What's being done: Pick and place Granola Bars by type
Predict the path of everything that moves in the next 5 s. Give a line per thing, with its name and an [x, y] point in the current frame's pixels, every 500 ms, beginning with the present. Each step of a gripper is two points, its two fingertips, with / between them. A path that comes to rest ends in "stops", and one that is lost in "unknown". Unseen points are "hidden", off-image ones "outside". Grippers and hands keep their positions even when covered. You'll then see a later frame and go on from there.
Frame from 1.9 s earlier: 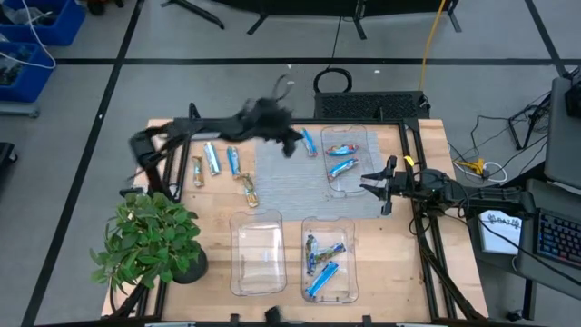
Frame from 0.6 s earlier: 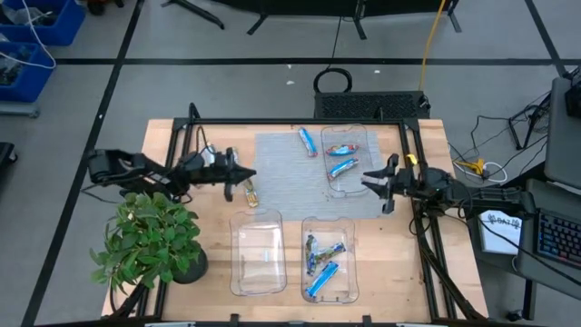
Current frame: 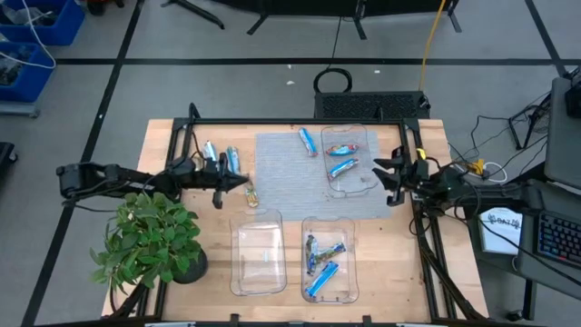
robot's left gripper: [249, 181]/[249, 181] [247, 188]/[247, 188] [238, 176]/[238, 176] [231, 169]/[231, 169] stops
robot's right gripper: [374, 168]/[374, 160] [367, 168]/[369, 161] [365, 170]/[366, 162] [350, 152]/[354, 146] [309, 135]/[312, 129] [303, 149]/[305, 143] [311, 152]/[316, 143] [308, 147]/[314, 138] [313, 150]/[317, 142] [314, 149]/[314, 149] [308, 152]/[308, 151]

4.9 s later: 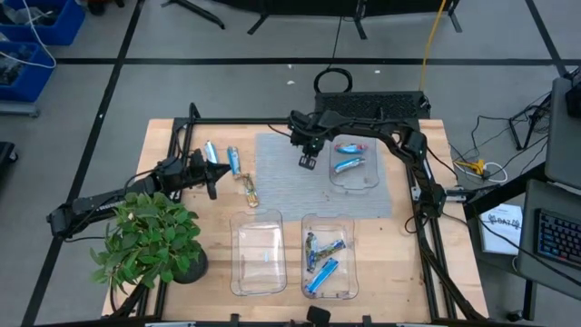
blue granola bar: hidden hidden hidden hidden hidden [298, 140] [320, 141] [348, 155] [364, 182] [384, 210] [387, 151]
robot's right gripper: [309, 152]/[309, 152] [304, 146]/[304, 145] [307, 155]/[312, 145] [312, 153]/[315, 148] [309, 152]/[309, 152] [307, 146]/[307, 146] [334, 149]/[334, 149] [359, 158]/[359, 158] [366, 192]/[366, 192] [388, 226]/[388, 226] [364, 174]/[364, 174]

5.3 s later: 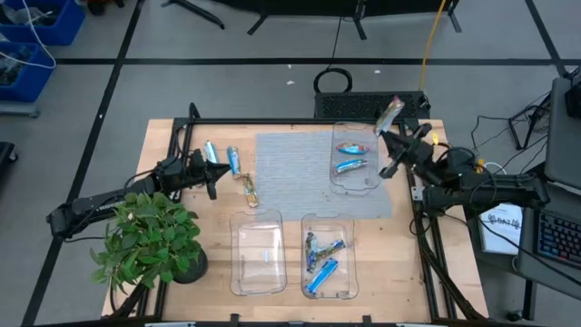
blue granola bar: [389, 116] [382, 122] [376, 127] [367, 134] [362, 138] [357, 145] [354, 148] stops
robot's left gripper: [231, 166]/[231, 168] [230, 166]/[231, 168] [231, 166]/[231, 168] [231, 166]/[231, 168] [231, 166]/[231, 168] [230, 166]/[231, 168] [230, 166]/[231, 168] [231, 166]/[231, 168] [231, 165]/[231, 167] [230, 162]/[231, 164] [212, 158]/[214, 158]
robot's right gripper: [381, 130]/[381, 130] [385, 128]/[385, 128] [383, 132]/[383, 132] [364, 146]/[364, 146] [362, 150]/[362, 150] [360, 152]/[364, 147] [368, 150]/[374, 143] [372, 152]/[378, 145] stops

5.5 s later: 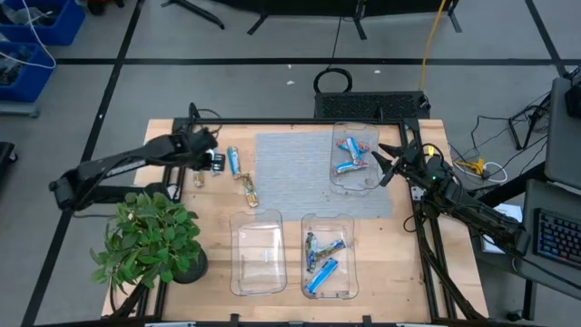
gold granola bar: [198, 172] [198, 172] [198, 172] [198, 173] [199, 175] [200, 176] [200, 176] [199, 176] [199, 175] hidden [240, 166]
robot's left gripper: [207, 162]/[209, 162] [195, 170]/[197, 170] [192, 174]/[195, 174] [187, 180]/[199, 180] [190, 182]/[201, 183] [192, 180]/[203, 180] [198, 177]/[208, 177] [194, 184]/[204, 184] [201, 182]/[203, 182] [208, 169]/[209, 169] [233, 165]/[233, 165]

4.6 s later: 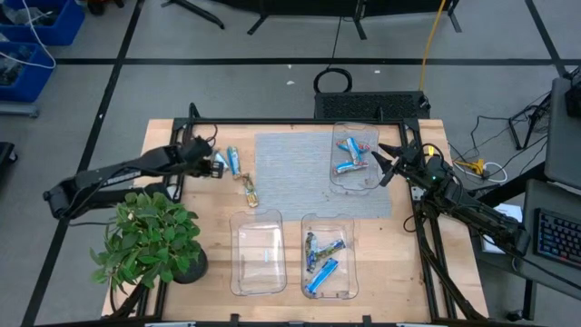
gold granola bar: hidden [240, 166] [250, 201] [257, 225] [258, 227] [257, 229] [254, 236] stops
potted green plant: [150, 242] [150, 242] [150, 251] [153, 257] [160, 253] [160, 248] [156, 243] [152, 237] stops
robot's left gripper: [210, 167]/[210, 167] [236, 167]/[236, 167] [253, 210]/[253, 211] [260, 237]/[260, 237] [251, 235]/[252, 235] [250, 230]/[252, 235] [252, 213]/[253, 220] [246, 172]/[248, 179] [237, 156]/[242, 162] [209, 150]/[215, 150] [213, 153]/[221, 151]

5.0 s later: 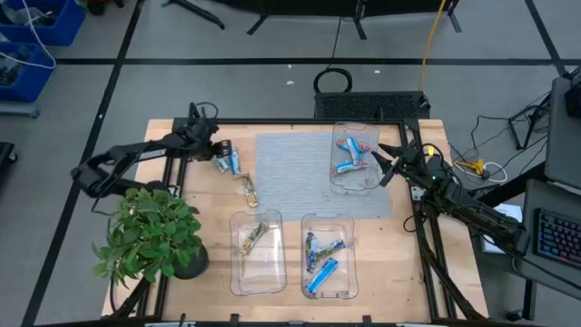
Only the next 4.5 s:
silver and blue granola bar: [216, 157] [214, 156] [214, 155] [237, 138] [274, 162] [286, 182] [287, 184] [288, 183] [303, 181] [307, 181]
robot's left gripper: [213, 153]/[222, 152] [213, 158]/[222, 157] [217, 160]/[218, 160] [240, 142]/[240, 142] [276, 175]/[276, 175] [287, 190]/[287, 191] [287, 192]/[287, 192] [288, 190]/[288, 191] [303, 188]/[303, 188] [305, 189]/[305, 190]
robot's right gripper: [371, 154]/[377, 147] [371, 154]/[377, 148] [371, 154]/[377, 148] [371, 154]/[377, 147] [371, 154]/[377, 148] [375, 148]/[378, 144] [377, 145]/[381, 142] [375, 156]/[375, 150] [347, 174]/[348, 165] [322, 184]/[321, 173]

